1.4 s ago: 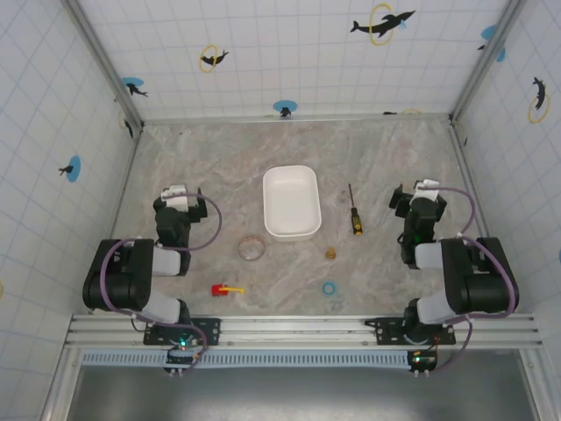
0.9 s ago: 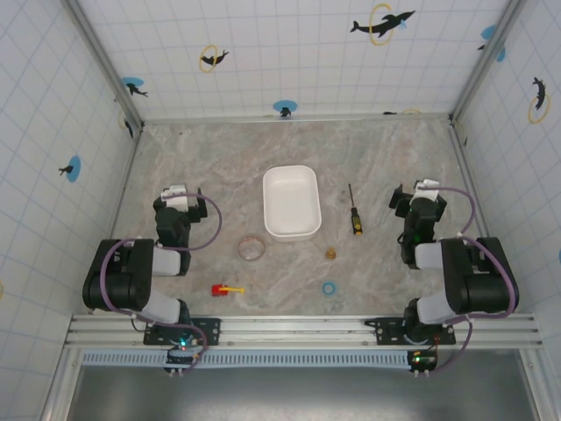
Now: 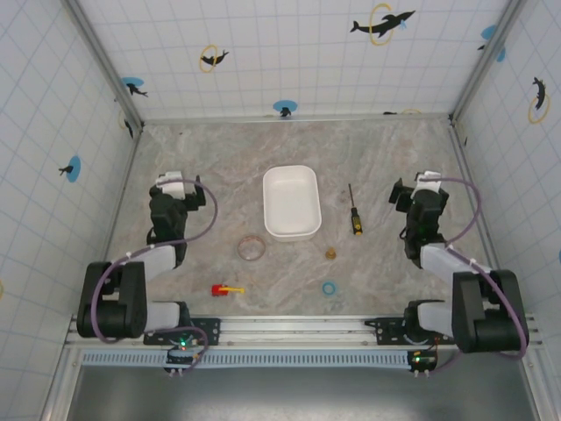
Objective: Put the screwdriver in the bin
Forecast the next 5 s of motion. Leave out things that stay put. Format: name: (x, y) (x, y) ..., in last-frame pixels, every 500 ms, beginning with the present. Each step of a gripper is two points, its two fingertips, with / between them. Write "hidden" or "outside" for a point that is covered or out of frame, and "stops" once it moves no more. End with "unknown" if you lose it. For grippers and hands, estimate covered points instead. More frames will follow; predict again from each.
black and yellow screwdriver: (355, 214) (355, 214) (355, 214) (355, 214) (356, 214) (350, 180) (307, 163) (296, 174) (294, 192) (293, 209) (293, 209)
robot's left gripper: (166, 179)/(198, 178) (187, 184)/(214, 182) (200, 197)/(226, 195) (203, 200)/(229, 197) (205, 202)/(230, 200) stops
robot's right gripper: (401, 180)/(433, 186) (365, 181)/(396, 183) (347, 215)/(369, 214) (350, 222)/(364, 221) (353, 224)/(360, 223) (348, 205)/(355, 205) (302, 171)/(310, 171) (293, 202)/(301, 202) (292, 212)/(299, 211) (291, 215)/(298, 215) (290, 218)/(297, 217)

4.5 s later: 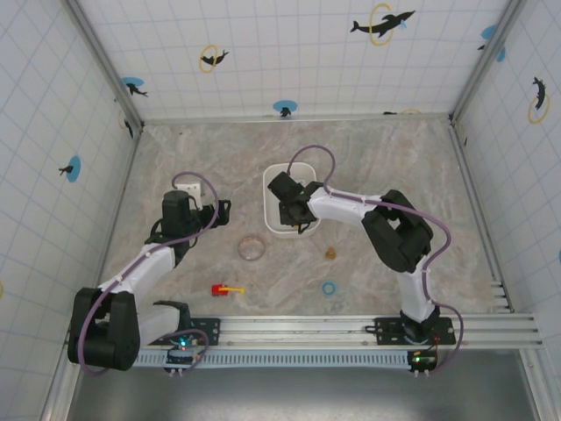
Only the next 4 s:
robot's left gripper: (203, 206)/(229, 203) (203, 206)/(229, 203) (203, 207)/(229, 204) (178, 186)/(209, 184) (169, 195)/(201, 195) (167, 193)/(197, 192) stops
robot's right gripper: (291, 216)/(298, 215) (290, 218)/(297, 217) (287, 219)/(303, 217) (302, 185)/(321, 175) (398, 192)/(424, 193) (414, 189)/(437, 196) (403, 185)/(427, 190) (401, 185)/(432, 193) (401, 185)/(432, 193)

